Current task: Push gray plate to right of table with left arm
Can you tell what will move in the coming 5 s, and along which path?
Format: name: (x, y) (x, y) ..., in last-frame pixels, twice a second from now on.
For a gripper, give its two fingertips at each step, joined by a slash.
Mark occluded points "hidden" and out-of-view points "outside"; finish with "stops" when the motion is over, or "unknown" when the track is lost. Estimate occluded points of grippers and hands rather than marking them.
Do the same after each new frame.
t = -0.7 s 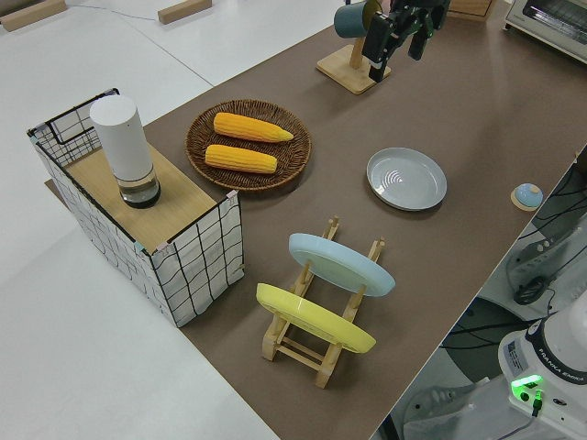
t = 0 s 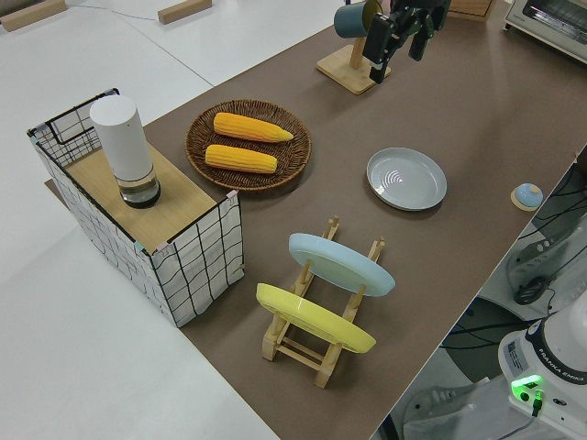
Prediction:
gray plate: (406, 179) (406, 179) (406, 179) (406, 179) (406, 179) (406, 179) (406, 179) (406, 179) (407, 177) (409, 174) (423, 155)
robot gripper: (377, 81)/(415, 60) (379, 107)/(413, 85) (381, 134)/(411, 110) (383, 160)/(410, 134) (382, 179)/(407, 152) (382, 199)/(404, 170) (382, 203)/(402, 175) (382, 205)/(400, 179) (384, 200)/(395, 185) (387, 195)/(391, 189) (405, 176)/(408, 171)

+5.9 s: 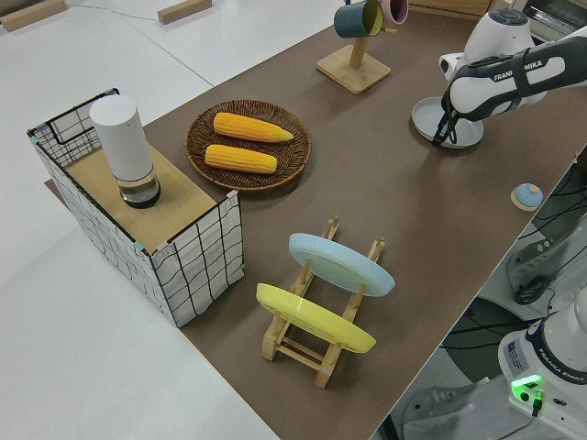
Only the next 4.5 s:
gray plate: (448, 123) (459, 111) (471, 100) (482, 89) (484, 87) stops
robot gripper: (436, 144)/(438, 139) (449, 132)/(452, 127) (462, 120)/(465, 116) (474, 108)/(477, 104) (473, 107)/(481, 96) (472, 106)/(484, 89) (449, 110)/(463, 91) (424, 106)/(443, 85) (399, 101)/(423, 77) (377, 89)/(405, 67)

